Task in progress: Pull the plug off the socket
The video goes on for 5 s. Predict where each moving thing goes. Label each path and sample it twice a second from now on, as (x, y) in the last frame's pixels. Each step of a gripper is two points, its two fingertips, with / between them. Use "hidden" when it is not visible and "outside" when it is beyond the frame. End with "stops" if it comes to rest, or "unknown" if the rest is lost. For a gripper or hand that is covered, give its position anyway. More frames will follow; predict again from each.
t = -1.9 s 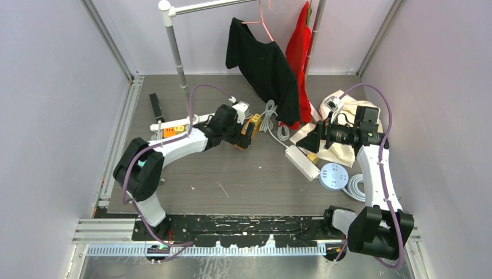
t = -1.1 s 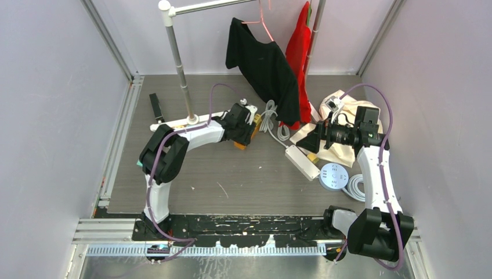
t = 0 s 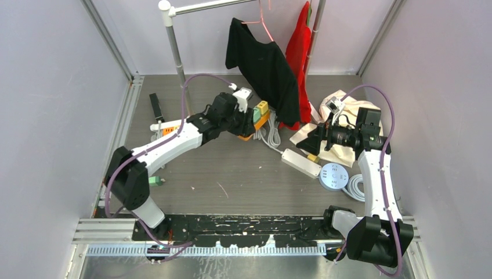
orange power strip: (254, 126) (265, 109) (255, 135) (246, 161) (233, 173) (227, 175) (228, 176) (228, 176) (228, 176) (229, 176) (237, 183)
yellow plug adapter: (262, 107) (271, 90) (260, 119) (249, 149) (239, 161) (236, 161) (237, 161) (237, 161) (237, 161) (239, 163) (250, 172)
green plug adapter: (256, 115) (264, 96) hidden hidden hidden hidden (231, 170) hidden hidden hidden (242, 180)
bundled grey cable: (273, 129) (260, 126) (261, 139) (263, 153) (264, 159) (264, 159) (265, 160) (265, 160) (265, 160) (268, 160) (284, 160)
robot's left gripper: (245, 126)/(254, 130) (253, 108)/(263, 112) (230, 141)/(239, 145) (231, 173)/(239, 179) (220, 176)/(228, 182) (218, 179)/(228, 185) (221, 171)/(236, 182) (221, 164)/(237, 175) (226, 169)/(235, 174) (228, 172)/(233, 175) (237, 180)/(240, 184)

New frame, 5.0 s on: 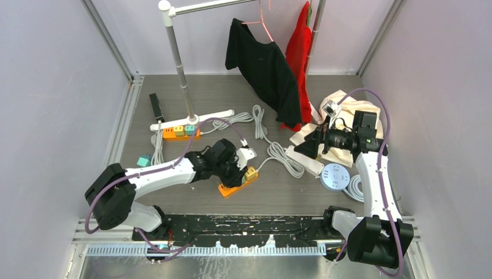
orange power strip: (238, 184) (250, 190) (253, 190) (253, 190) (254, 190) (255, 189) (257, 189) (258, 188) (256, 187) stops
yellow plug adapter: (251, 173) (263, 181) (264, 181) (264, 181) (264, 181) (266, 181) (267, 181) (272, 177) (285, 166) (300, 152) (309, 139)
green plug adapter: (242, 180) hidden (255, 187) stops
bundled grey cable: (285, 160) (296, 162) (302, 163) stops
robot's left gripper: (238, 180)/(241, 185) (254, 185)/(256, 195) (245, 175)/(254, 195) (243, 178)/(252, 197) (250, 177)/(257, 191) (257, 183)/(258, 187) (258, 182)/(260, 187) (260, 181)/(262, 186) (251, 179)/(259, 193) (245, 163)/(257, 183) (232, 149)/(246, 170)
robot's right gripper: (295, 148)/(304, 138) (291, 176)/(294, 156) (287, 192)/(283, 172) (272, 188)/(266, 172) (266, 185)/(263, 176) (267, 187)/(264, 179) (269, 186)/(267, 179) (271, 185)/(269, 178) (291, 164)/(291, 158) (302, 156)/(305, 151) (309, 141)/(315, 140)

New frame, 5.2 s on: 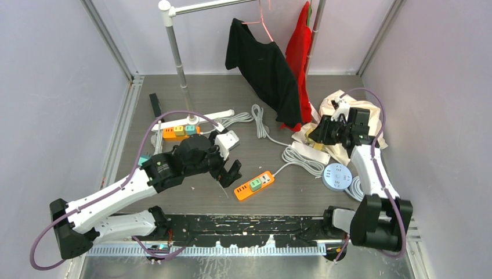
yellow plug adapter: (311, 135) (313, 138) (315, 141) (317, 145) hidden hidden hidden hidden hidden hidden hidden
robot's left gripper: (227, 155)/(242, 175) (221, 151)/(235, 174) (208, 158)/(221, 179) (207, 155)/(221, 177) (213, 158)/(224, 180) (229, 168)/(240, 185) (233, 176)/(243, 197) (240, 174)/(249, 195) (242, 180)/(251, 200) (246, 182)/(251, 192) (249, 182)/(254, 192)
robot's right gripper: (310, 136)/(316, 136) (300, 134)/(306, 135) (299, 135)/(307, 137) (299, 136)/(306, 135) (290, 169)/(289, 152) (281, 186)/(267, 164) (266, 187)/(258, 168) (257, 188)/(252, 175) (256, 186)/(252, 177) stops

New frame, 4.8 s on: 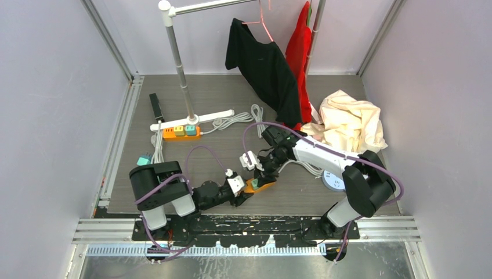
green plug adapter: (257, 183) (259, 183) (262, 183) (262, 183) (265, 183) (281, 164) (299, 141) (305, 133) (306, 131) stops
robot's right gripper: (257, 186)/(254, 180) (263, 185)/(260, 178) (263, 184)/(260, 178) (264, 187)/(261, 182) (268, 184)/(264, 179) (282, 164)/(281, 159) (299, 140)/(303, 137) (305, 130)/(310, 130) (307, 126)/(314, 129) (307, 123)/(317, 124) (300, 150)/(304, 136)

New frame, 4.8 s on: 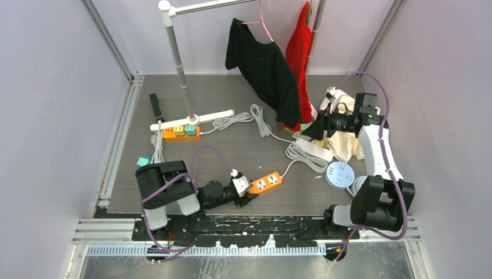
orange power strip: (262, 186) (260, 184) (259, 184) (258, 183) (257, 182) (254, 169) (251, 136) stops
bundled grey cable: (307, 159) (307, 159) (307, 159) hidden hidden (305, 160) (297, 165) (293, 165) stops
robot's left gripper: (253, 182)/(258, 192) (248, 178)/(258, 196) (233, 163)/(247, 182) (210, 172)/(227, 185) (208, 175)/(226, 188) (207, 177)/(225, 190) (206, 177)/(224, 190) (205, 177)/(224, 189) (208, 171)/(227, 184) (204, 149)/(225, 159) (212, 136)/(226, 143)
robot's right gripper: (303, 133)/(310, 126) (292, 168)/(288, 149) (275, 187)/(268, 165) (263, 194)/(256, 173) (263, 192)/(258, 176) (256, 176)/(257, 164) (247, 138)/(256, 132) (247, 140)/(258, 130) (259, 156)/(262, 139) (271, 166)/(272, 146) (272, 166)/(273, 145)

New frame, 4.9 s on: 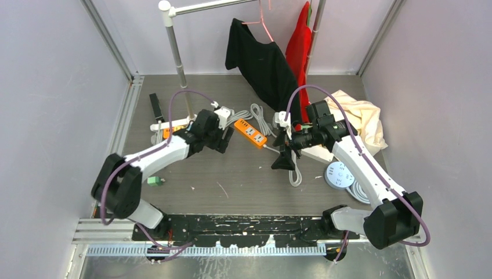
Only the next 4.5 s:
orange power strip: (251, 134) (251, 134) (251, 134) (250, 135) (246, 141) (244, 144) (244, 144) (246, 146) stops
orange power strip with yellow and teal plugs: (181, 133) (181, 133) (181, 133) (183, 139) (184, 155) (188, 166) (204, 179) (219, 186) (225, 187) (225, 187)
bundled grey cable: (293, 165) (293, 165) (293, 165) (293, 165) (293, 165) (293, 165) (293, 165) (300, 165) (305, 164) (305, 164)
bundled grey cable: (233, 120) (233, 120) (233, 120) (231, 122) (223, 134) (227, 138) (253, 161) (275, 173) stops
robot's left gripper: (212, 137)/(226, 145) (214, 129)/(223, 133) (214, 128)/(218, 130) (216, 133)/(217, 133) (213, 146)/(213, 146) (214, 147)/(215, 147) (237, 169)/(237, 169) (263, 183)/(263, 183) (265, 171)/(273, 180) (230, 160)/(244, 180)
robot's right gripper: (272, 166)/(273, 145) (272, 167)/(273, 147) (272, 169)/(274, 149) (273, 169)/(274, 150) (273, 169)/(274, 150) (274, 169)/(275, 150) (275, 169)/(276, 150) (278, 166)/(280, 147) (280, 166)/(281, 146) (279, 176)/(276, 155)

